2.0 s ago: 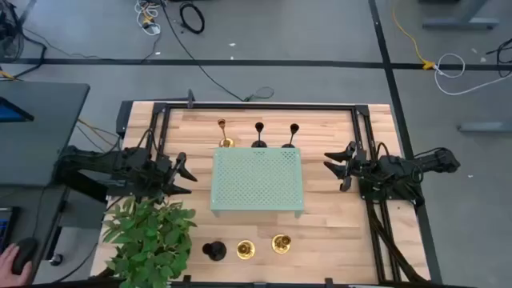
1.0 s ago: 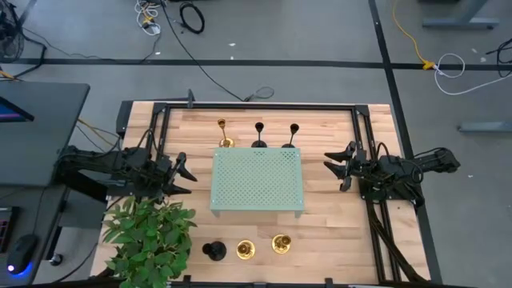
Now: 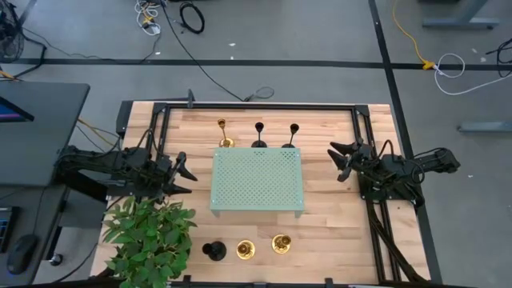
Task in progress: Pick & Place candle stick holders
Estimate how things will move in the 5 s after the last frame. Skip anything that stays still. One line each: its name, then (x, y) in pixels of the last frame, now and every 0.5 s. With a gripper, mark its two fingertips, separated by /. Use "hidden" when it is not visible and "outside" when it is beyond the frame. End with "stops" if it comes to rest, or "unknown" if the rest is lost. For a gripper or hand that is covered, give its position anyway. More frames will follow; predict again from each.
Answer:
robot's left gripper: (198, 181)/(193, 192) (199, 139)/(203, 149) (209, 129)/(213, 138) (213, 122)/(217, 130) (220, 124)/(223, 132) (225, 126)/(228, 134) (225, 126)/(228, 134) (225, 126)/(228, 133) stops
robot's right gripper: (327, 149)/(330, 143) (332, 142)/(336, 136) (337, 136)/(342, 131) stops

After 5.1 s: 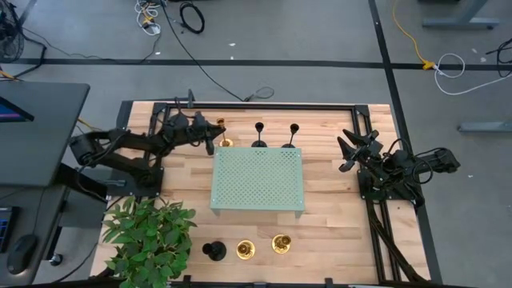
gold candlestick holder: (224, 135) (222, 131) (221, 123) (225, 134) (226, 160) (226, 180) (227, 181) (228, 165) (228, 153) stops
robot's left gripper: (225, 129)/(225, 129) (220, 123)/(220, 124) (220, 115)/(220, 115) (225, 124)/(225, 124) (228, 154)/(228, 155) (229, 178)/(229, 178) (228, 183)/(228, 183) (231, 156)/(231, 156) (231, 149)/(231, 149) stops

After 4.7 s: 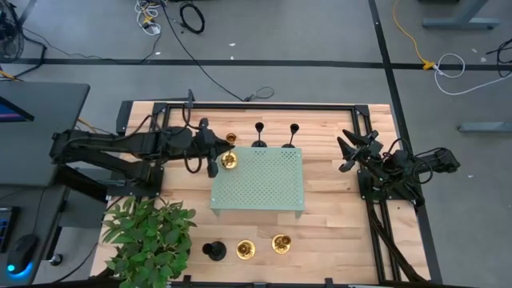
robot's left gripper: (233, 146)/(233, 146) (232, 146)/(233, 149) (225, 145)/(226, 147) (224, 147)/(225, 153) (214, 151)/(215, 160) (203, 184)/(199, 193) (199, 199)/(195, 209) (204, 192)/(201, 202) (204, 193)/(202, 203) (205, 205)/(201, 215) (204, 214)/(199, 223)

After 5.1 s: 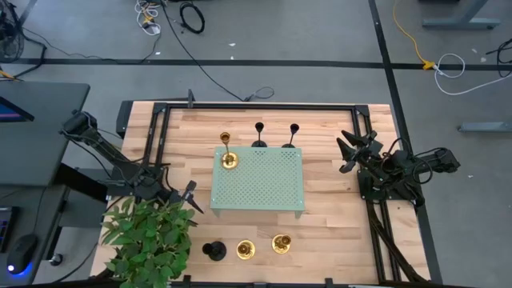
robot's left gripper: (204, 215)/(199, 224) (207, 221)/(201, 230) (208, 228)/(201, 237) (216, 235)/(209, 244) (214, 242)/(206, 250) (214, 242)/(206, 250) (213, 244)/(205, 252) (214, 245)/(206, 253) (217, 247)/(210, 255) (218, 246)/(211, 254) (216, 249)/(213, 252)

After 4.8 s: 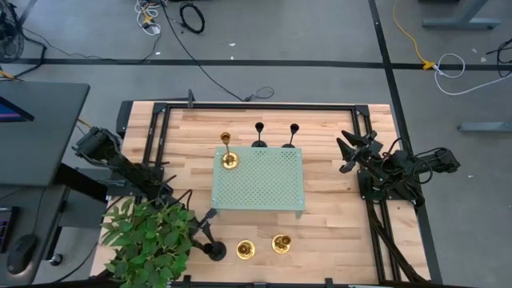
black candlestick holder: (215, 250) (215, 251) (216, 251) (217, 250) (221, 244) (220, 241) (217, 236) (214, 231) (210, 226) (207, 219) (206, 212)
robot's left gripper: (217, 248)/(212, 253) (214, 251)/(212, 252) (214, 251)/(212, 252) (217, 246)/(216, 247) (219, 243)/(218, 244) (220, 236)/(219, 237) (217, 232)/(216, 233) (212, 227)/(211, 229) (208, 221)/(207, 222) (201, 212)/(201, 214) (200, 205)/(199, 206)

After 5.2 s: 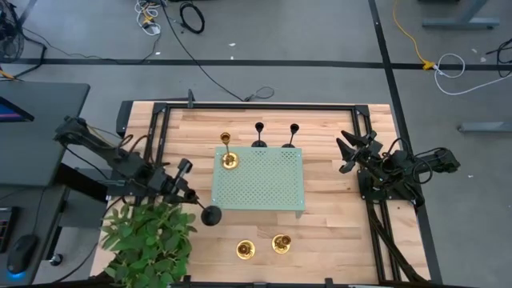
black candlestick holder: (206, 209) (210, 191) (226, 179) (241, 172) (247, 168) (249, 170) stops
robot's left gripper: (200, 200)/(199, 202) (207, 181)/(207, 183) (226, 168)/(225, 170) (242, 161)/(242, 163) (246, 156)/(246, 158) (249, 158)/(249, 159) stops
robot's right gripper: (336, 138)/(341, 131) (336, 138)/(341, 131) (335, 142)/(338, 135) (331, 148)/(333, 141) (313, 160)/(314, 151) (285, 171)/(286, 161) (259, 171)/(260, 161) (249, 171)/(249, 161) (248, 171)/(248, 161) (246, 172)/(246, 164) (246, 168)/(246, 168)

